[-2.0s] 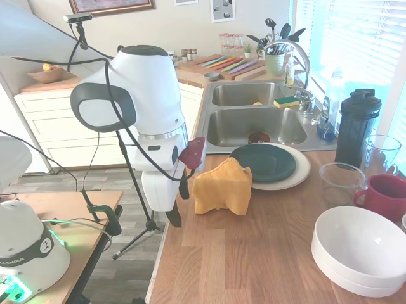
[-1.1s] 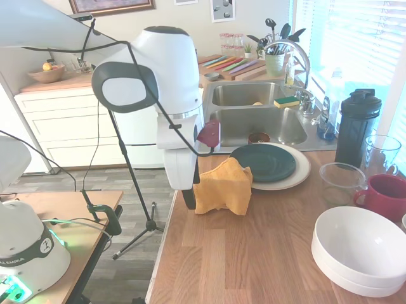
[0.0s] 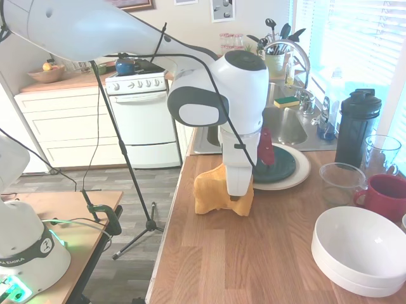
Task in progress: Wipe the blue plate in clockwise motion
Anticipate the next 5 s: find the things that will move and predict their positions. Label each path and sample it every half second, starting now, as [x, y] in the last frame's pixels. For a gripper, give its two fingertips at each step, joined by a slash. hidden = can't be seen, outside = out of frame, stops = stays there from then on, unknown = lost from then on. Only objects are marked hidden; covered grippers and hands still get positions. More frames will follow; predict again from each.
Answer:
orange cloth: [223, 188] [223, 188] [223, 188] [223, 188] [223, 187] [216, 169] [221, 148] [233, 135] [244, 124] [254, 140] [254, 152]
gripper: [234, 198]/[235, 174] [234, 198]/[234, 174] [233, 198]/[234, 178] [233, 193]/[234, 183] [233, 177]/[233, 176] [224, 146]/[224, 146] [230, 117]/[230, 117] [244, 91]/[244, 91] [257, 95]/[257, 95] [271, 119]/[271, 119] [269, 141]/[269, 141]

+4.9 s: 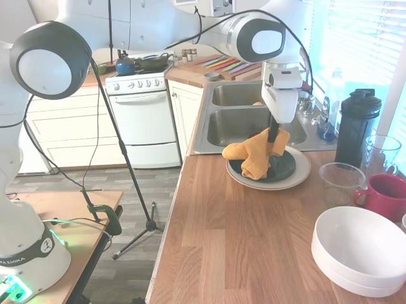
orange cloth: [256, 151] [245, 156] [244, 152] [262, 156] [264, 159] [254, 160] [245, 159] [254, 153] [273, 155] [275, 158] [258, 154]
gripper: [272, 138]/[272, 138] [253, 146]/[253, 146] [248, 140]/[248, 140] [274, 145]/[274, 145] [286, 155]/[286, 155] [263, 154]/[263, 154] [235, 154]/[235, 154] [246, 146]/[246, 146] [272, 149]/[272, 149] [277, 155]/[277, 155] [258, 137]/[258, 137]

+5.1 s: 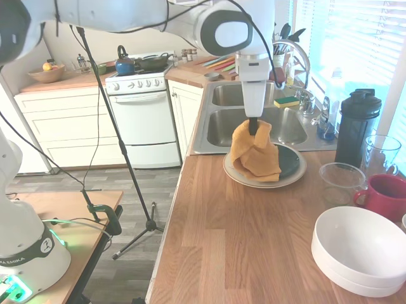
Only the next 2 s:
orange cloth: [254, 153] [237, 137] [245, 171] [253, 204] [259, 231]
gripper: [254, 132]/[254, 132] [243, 115]/[243, 115] [257, 120]/[257, 120] [292, 165]/[292, 165] [248, 213]/[248, 213]

